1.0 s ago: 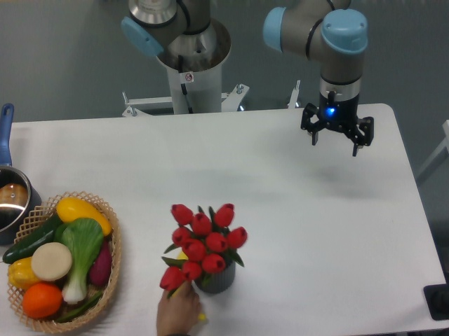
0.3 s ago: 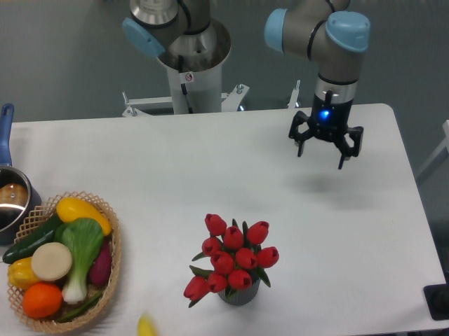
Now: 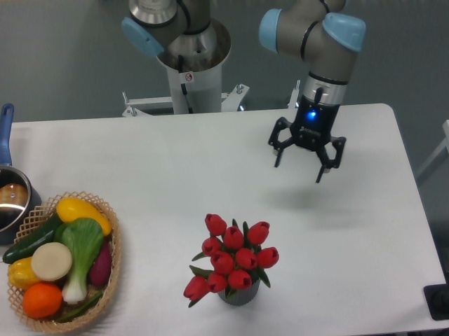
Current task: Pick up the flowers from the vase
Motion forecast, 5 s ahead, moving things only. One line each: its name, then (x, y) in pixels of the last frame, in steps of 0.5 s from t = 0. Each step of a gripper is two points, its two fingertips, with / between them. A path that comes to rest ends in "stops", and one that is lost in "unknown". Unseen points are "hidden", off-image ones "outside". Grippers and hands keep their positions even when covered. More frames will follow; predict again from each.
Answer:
red tulip bouquet: (232, 259) (232, 259) (232, 259) (231, 260) (227, 267) (230, 263) (231, 258) (241, 243) (270, 239) (288, 237) (309, 235)
gripper: (315, 179)/(277, 165) (287, 212)/(248, 188) (275, 248)/(238, 218) (272, 270)/(235, 237) (244, 267)/(230, 254) (244, 262)/(244, 262) (244, 253)/(244, 253) (250, 237)/(250, 237) (273, 230)/(273, 230) (285, 224)/(285, 224) (291, 224)/(291, 224)

